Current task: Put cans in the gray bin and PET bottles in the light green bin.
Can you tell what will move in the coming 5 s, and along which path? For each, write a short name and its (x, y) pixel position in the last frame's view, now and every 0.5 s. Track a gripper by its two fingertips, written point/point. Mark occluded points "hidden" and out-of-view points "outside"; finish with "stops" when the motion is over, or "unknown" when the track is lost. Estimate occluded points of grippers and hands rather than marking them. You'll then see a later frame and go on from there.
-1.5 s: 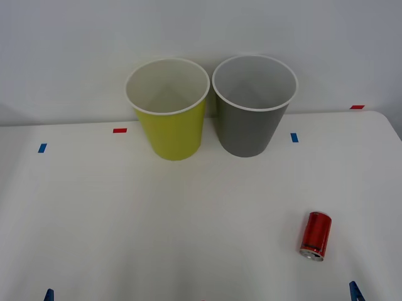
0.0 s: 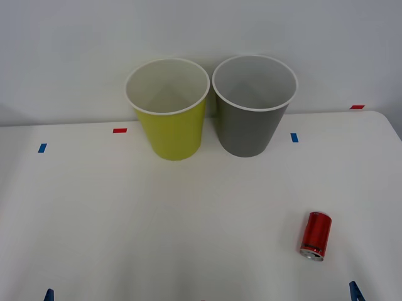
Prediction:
robot's right gripper: (357, 287)/outside (357, 287)/outside (349, 273)/outside (347, 259)/(397, 259) (343, 241)/(390, 243) (343, 224)/(384, 236) (337, 226)/(379, 241) (319, 227)/(360, 242) (309, 220)/(347, 238) (304, 220)/(341, 238) (296, 222)/(332, 241)

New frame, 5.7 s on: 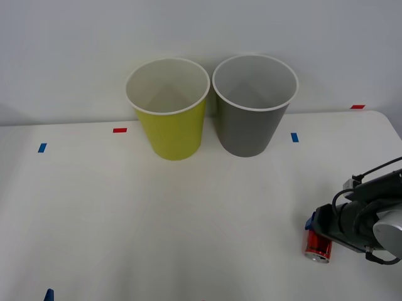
red soda can: (320, 238) (318, 233) (318, 223) (323, 201) (325, 162) (319, 114) (305, 75) (295, 61) (285, 48) (279, 39) hidden
robot's right gripper: (310, 228)/(324, 234) (313, 227)/(313, 227) (311, 215)/(311, 215) (315, 193)/(316, 193) (313, 151)/(314, 151) (317, 99)/(317, 98) (297, 58)/(298, 58) (288, 33)/(289, 33) (273, 26)/(274, 26) (268, 26)/(268, 26) (265, 28)/(268, 27)

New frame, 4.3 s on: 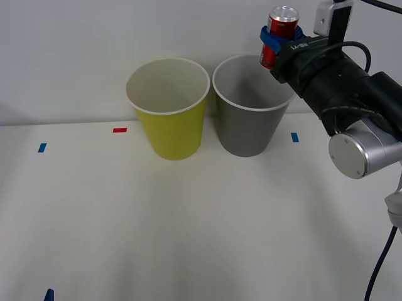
robot's right gripper: (271, 25)/(272, 24) (265, 28)/(266, 27) (253, 31)/(281, 23) (247, 32)/(290, 18) (253, 27)/(299, 13) (280, 29)/(333, 16) (305, 98)/(358, 86) (319, 117)/(377, 106) (324, 153)/(378, 144) (349, 216)/outside (352, 258)/outside

